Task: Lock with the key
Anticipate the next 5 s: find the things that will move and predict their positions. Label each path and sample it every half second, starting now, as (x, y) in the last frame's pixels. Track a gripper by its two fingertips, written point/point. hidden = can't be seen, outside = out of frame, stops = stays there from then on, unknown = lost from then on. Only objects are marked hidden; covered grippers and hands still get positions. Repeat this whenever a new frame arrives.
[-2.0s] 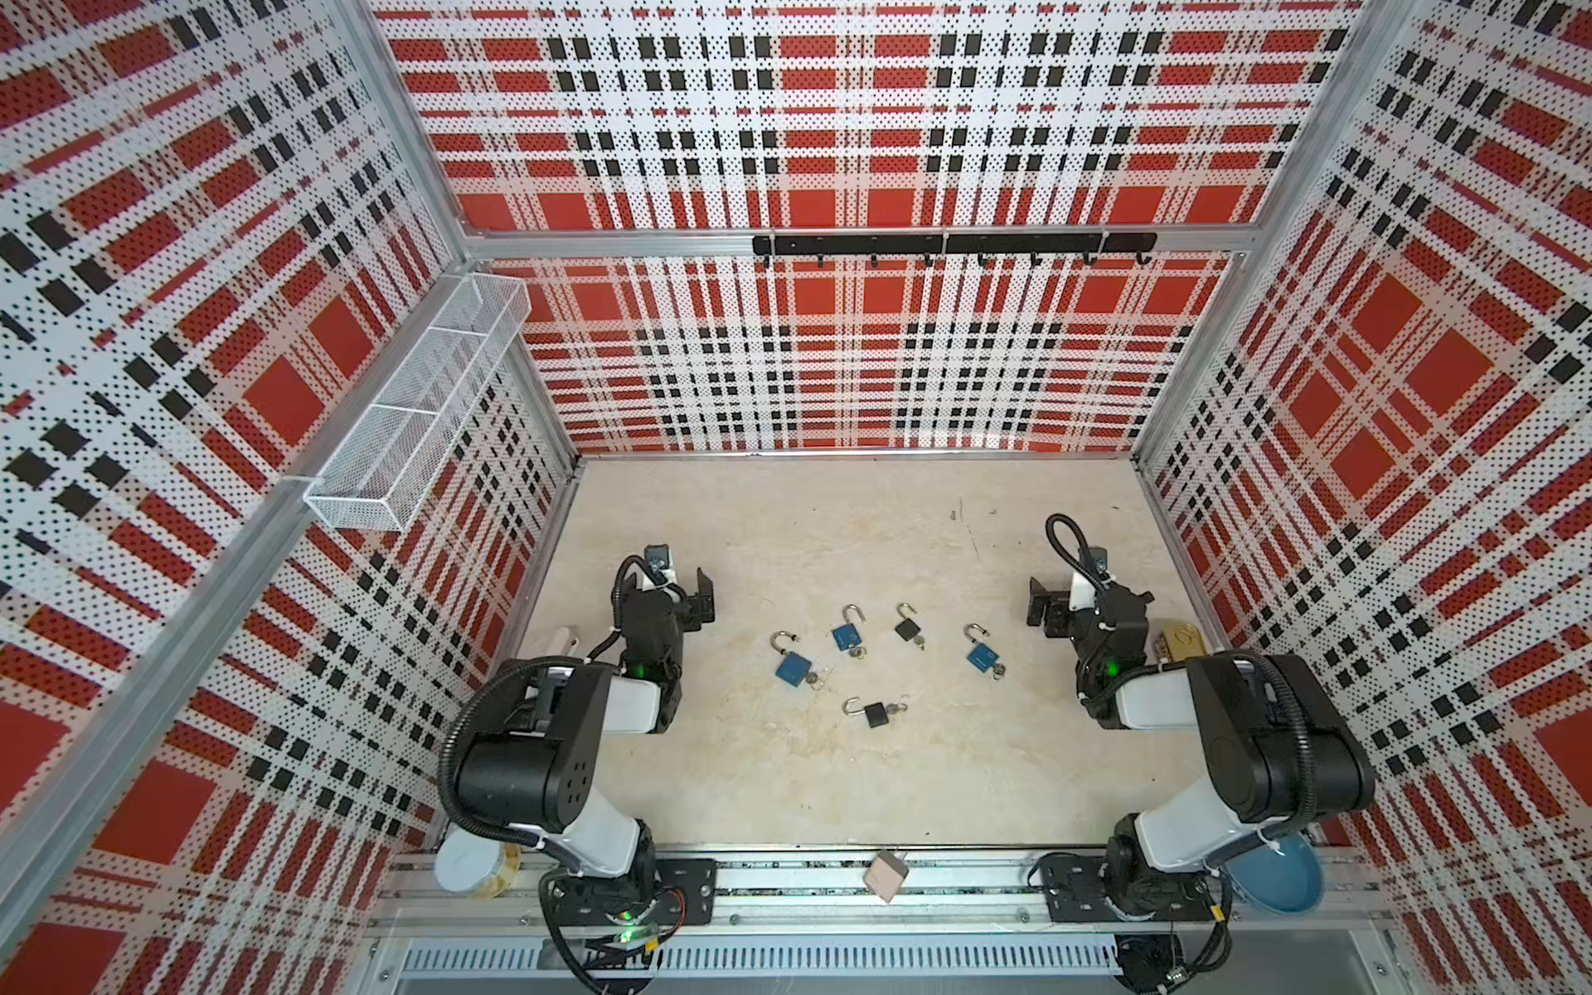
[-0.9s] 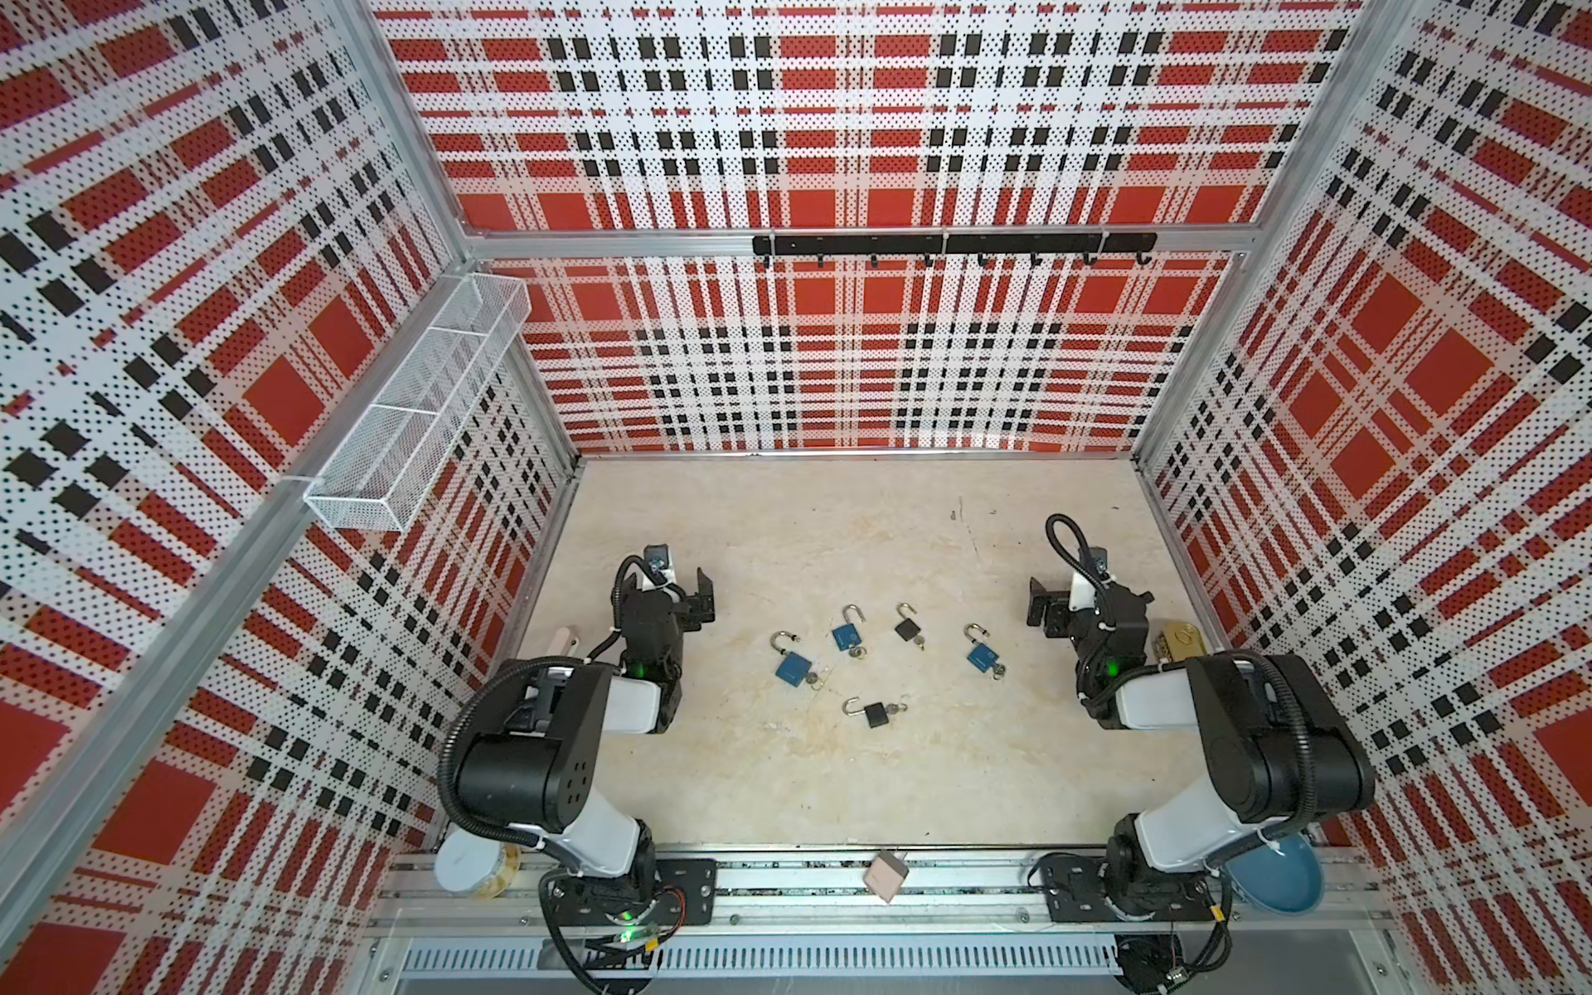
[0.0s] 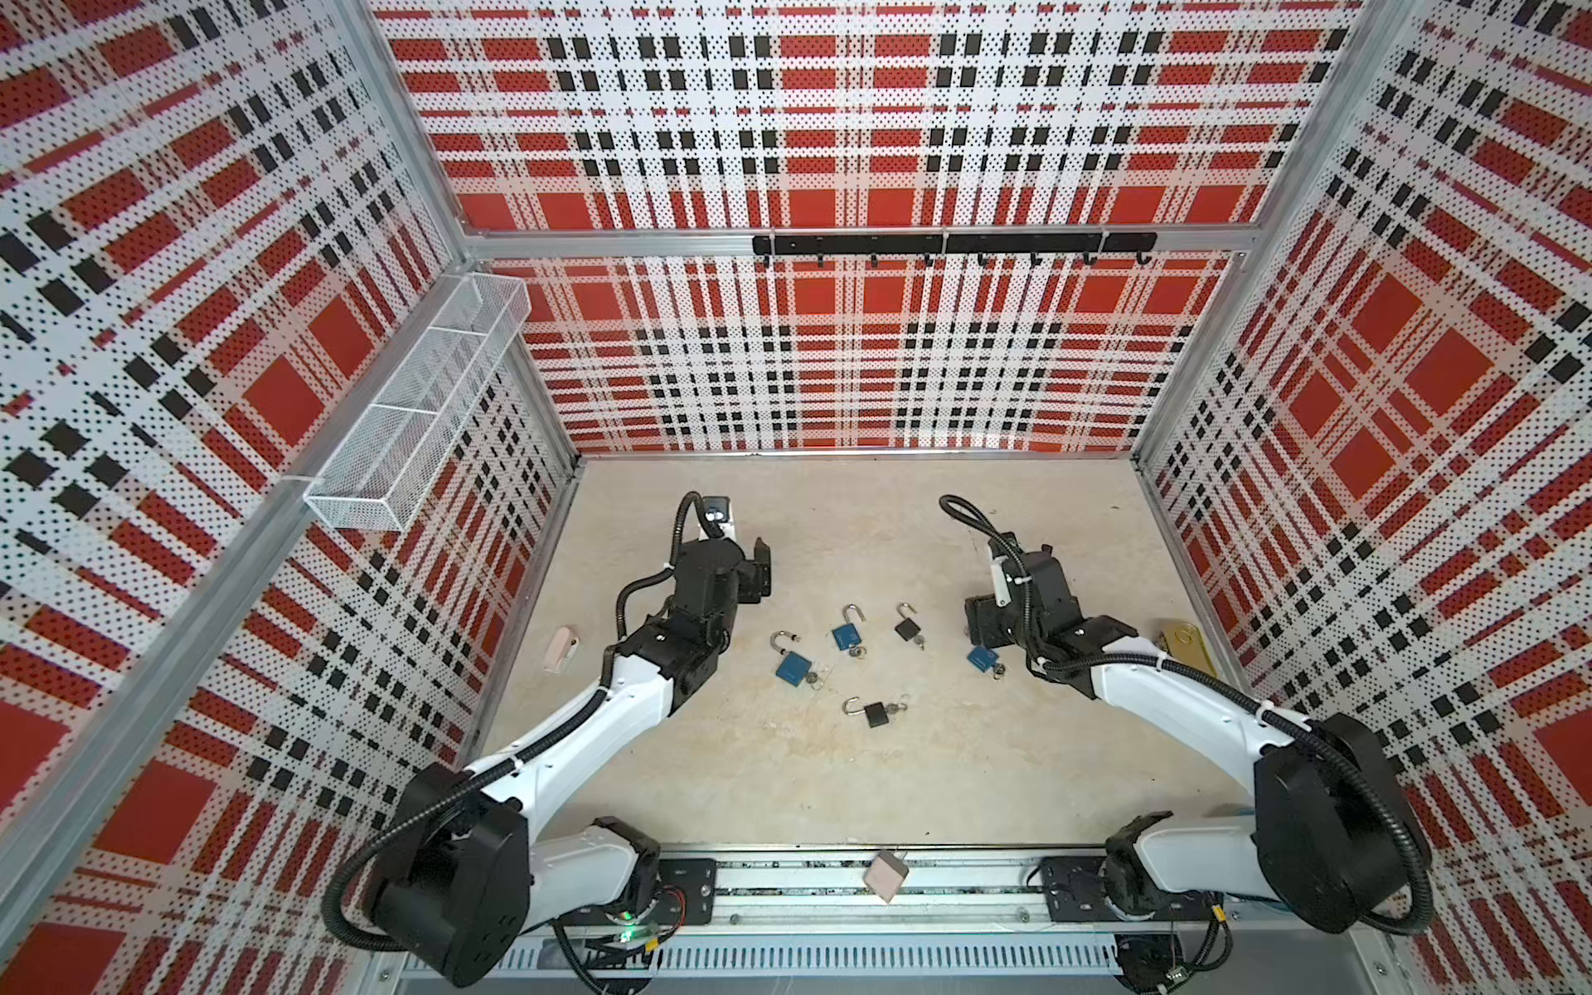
robot's left gripper: (703, 541)/(756, 542) (702, 545)/(755, 544) (706, 547)/(759, 547) (707, 548)/(759, 548) (706, 548)/(759, 548) (705, 549)/(758, 549) (704, 551)/(757, 552) (705, 552)/(757, 553) (711, 552)/(761, 554) (727, 557)/(774, 561) (760, 574)/(803, 581)
robot's right gripper: (969, 607)/(1010, 599) (960, 644)/(1000, 638) (956, 660)/(990, 654) (954, 666)/(983, 659) (953, 656)/(977, 651) (957, 657)/(982, 652) (958, 658)/(979, 653) (960, 659)/(979, 654) (956, 655)/(976, 649) (952, 647)/(971, 640) (934, 638)/(953, 629)

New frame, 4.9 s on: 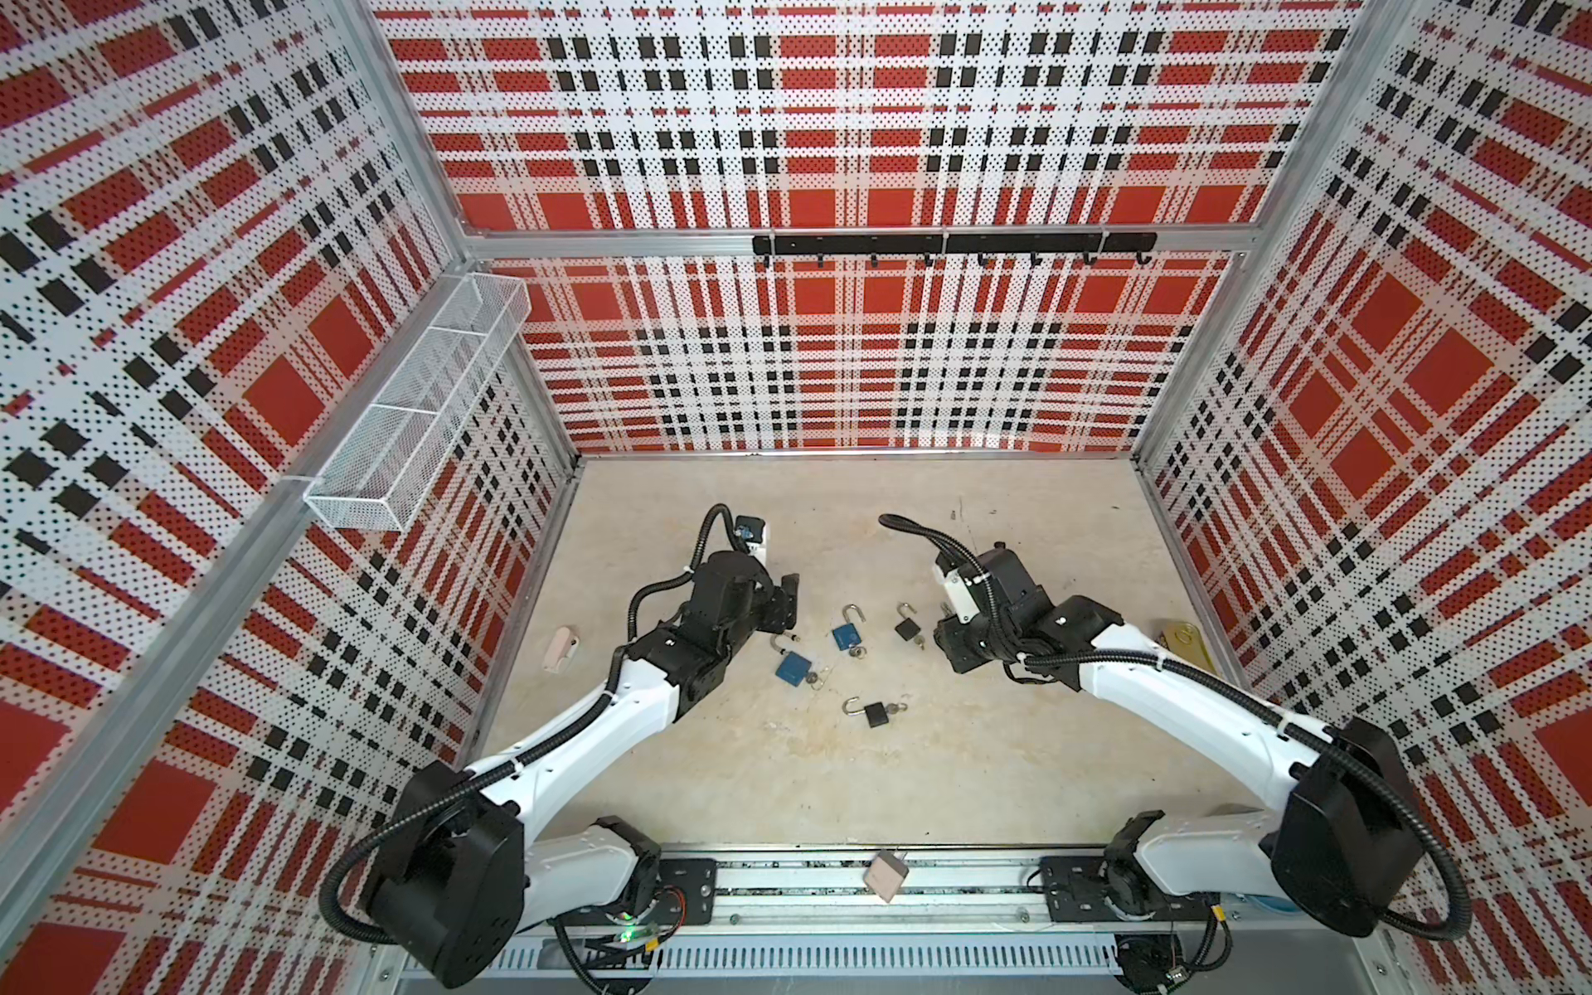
robot's left gripper: (751, 572)/(795, 579) (834, 576)/(870, 585) (868, 620)/(898, 621) (887, 620)/(912, 616) (898, 626)/(920, 621) (915, 624)/(932, 619) (919, 626)/(931, 622) (921, 629)/(933, 625) stops
robot's right gripper: (938, 638)/(957, 630) (923, 653)/(941, 641) (919, 655)/(936, 643) stops

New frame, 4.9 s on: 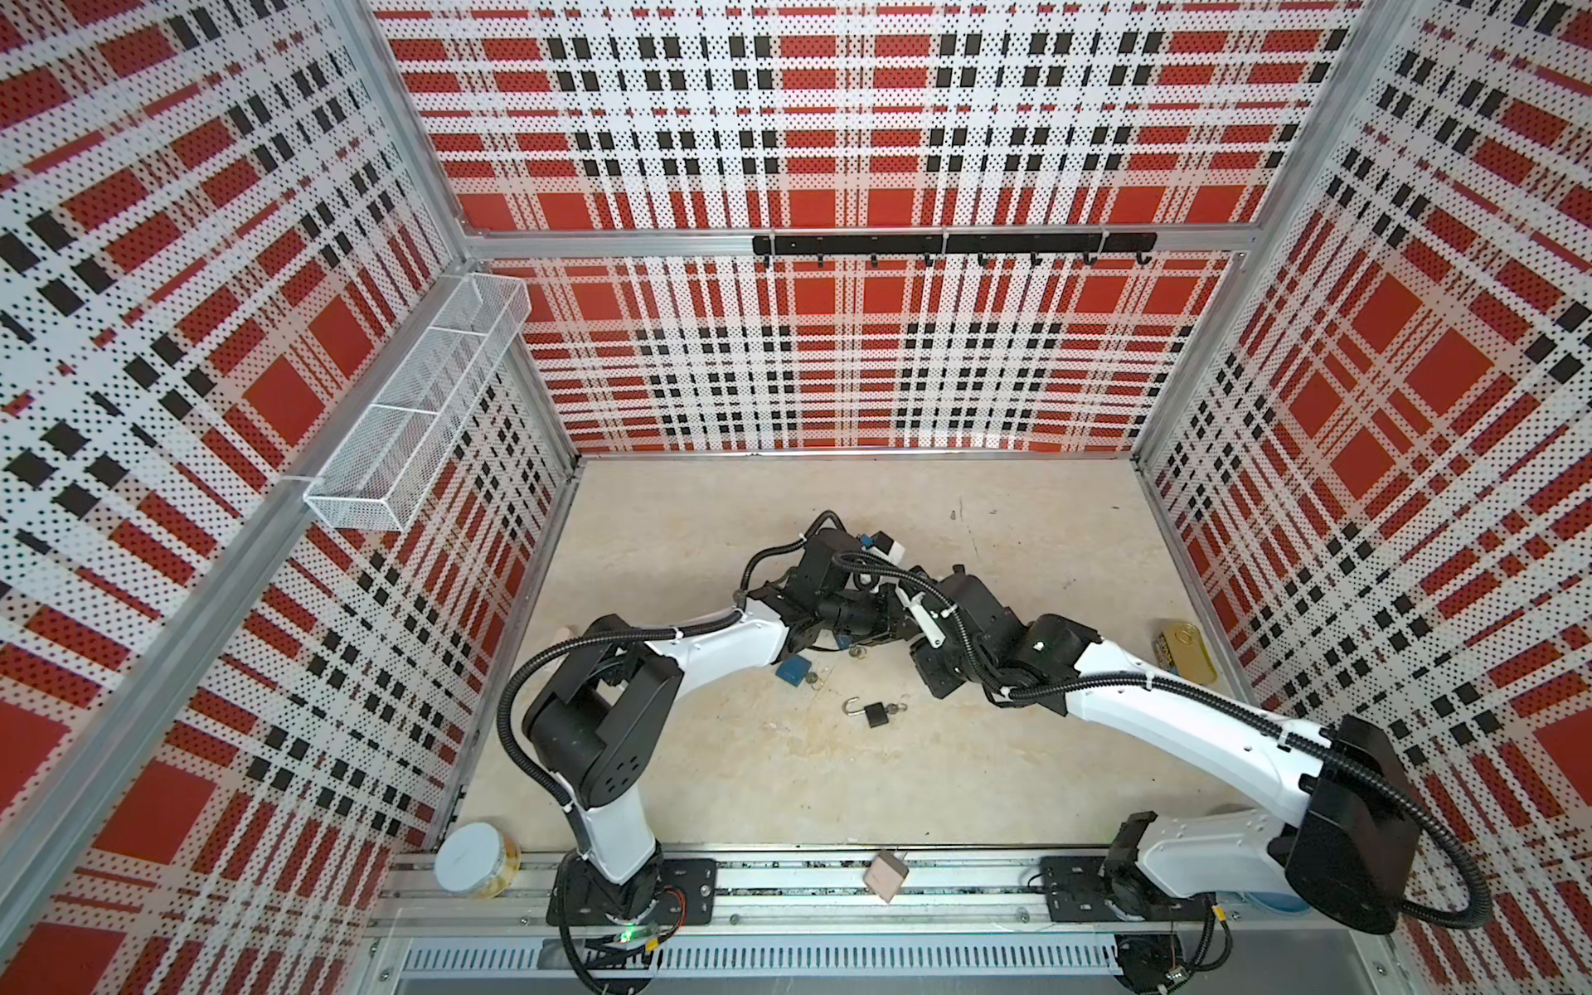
robot's left gripper: (932, 625)/(934, 624) (911, 611)/(913, 610) (903, 574)/(905, 572) (904, 567)/(906, 565) (906, 568)/(907, 565) (909, 564)/(911, 562) (909, 563)/(910, 561) (884, 554)/(895, 540) (868, 546)/(886, 542) (889, 560)/(903, 559) (899, 576)/(912, 576)
robot's right gripper: (914, 655)/(932, 642) (908, 646)/(942, 625) (942, 616)/(963, 607) (915, 597)/(929, 588) (910, 590)/(920, 582) (908, 591)/(915, 585) (908, 592)/(912, 588) (917, 594)/(921, 591) (917, 615)/(921, 611) stops

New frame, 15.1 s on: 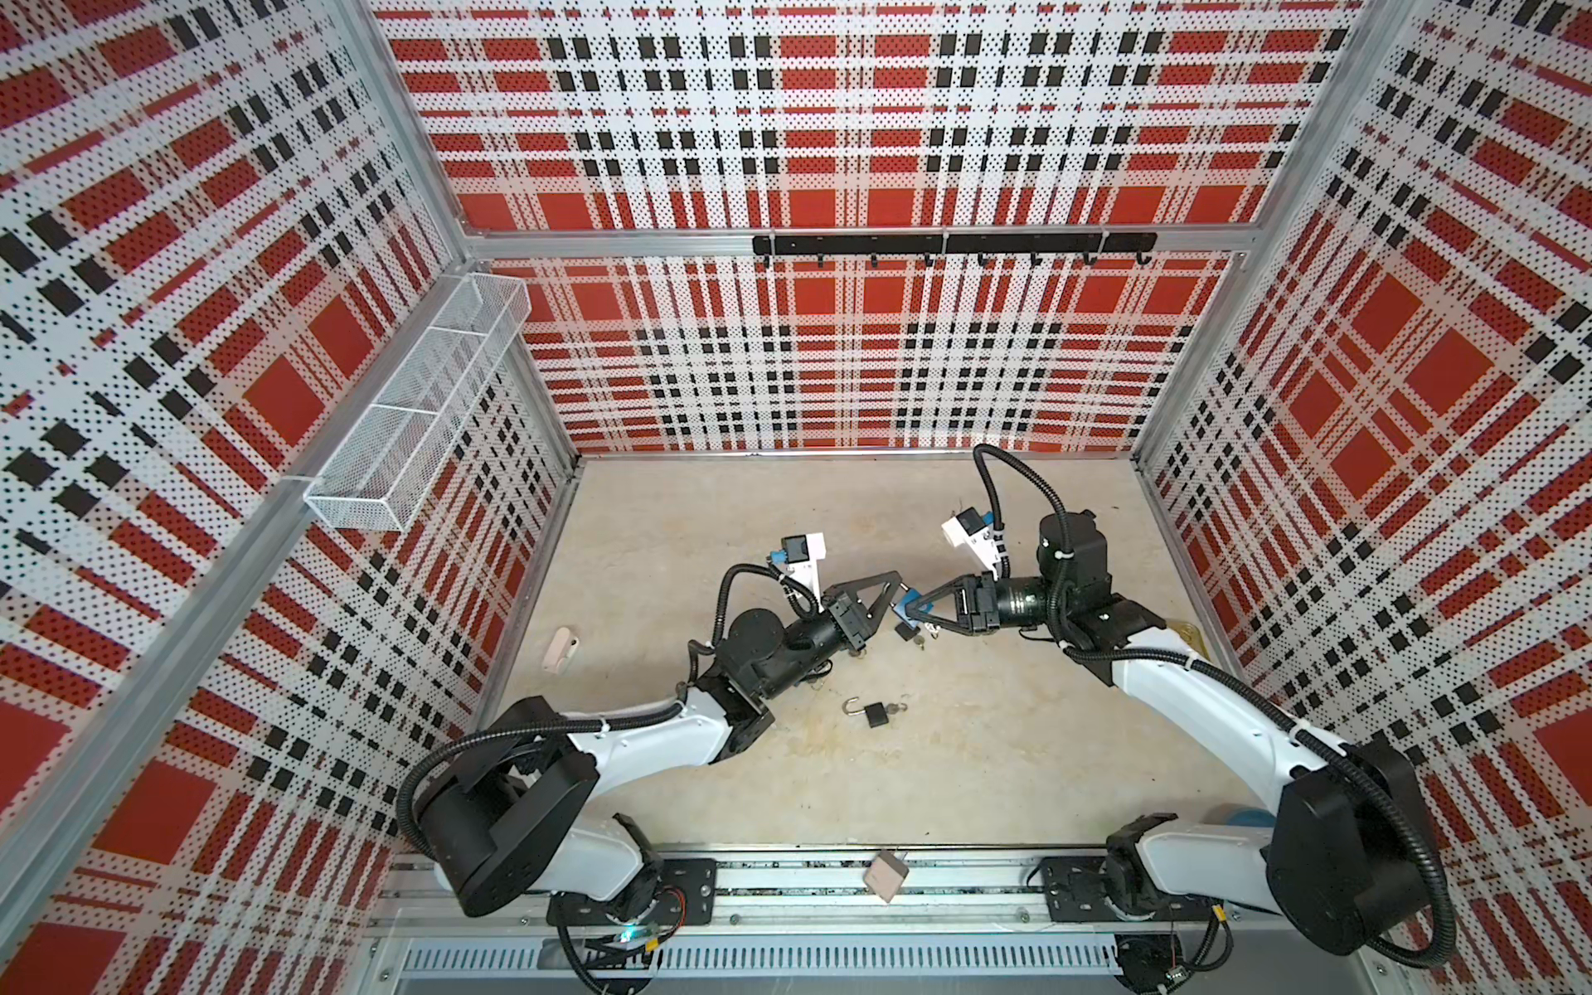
robot's left gripper: (900, 585)/(902, 585) (900, 586)/(902, 586) (897, 596)/(899, 597) (896, 604)/(899, 605) (894, 608)/(896, 608) (891, 602)/(893, 602) (879, 616)/(880, 616) (879, 612)/(880, 611) (880, 598)/(881, 598) stops

